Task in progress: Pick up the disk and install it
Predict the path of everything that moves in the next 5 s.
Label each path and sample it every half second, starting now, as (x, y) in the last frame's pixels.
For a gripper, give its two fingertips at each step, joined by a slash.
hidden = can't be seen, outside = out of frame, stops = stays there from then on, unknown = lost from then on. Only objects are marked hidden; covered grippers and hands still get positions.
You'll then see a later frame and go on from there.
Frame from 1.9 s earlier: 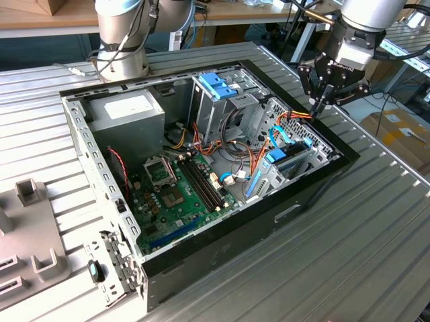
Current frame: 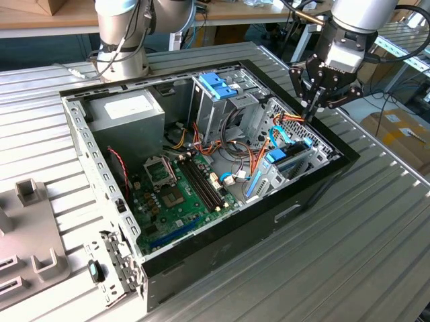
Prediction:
gripper: (307, 116)/(310, 117) (306, 116)/(309, 117) (306, 116)/(309, 117) (306, 116)/(309, 117) (306, 117)/(309, 118) (306, 118)/(309, 120) (306, 119)/(309, 121) (305, 120)/(308, 121) (303, 121)/(305, 122) stops

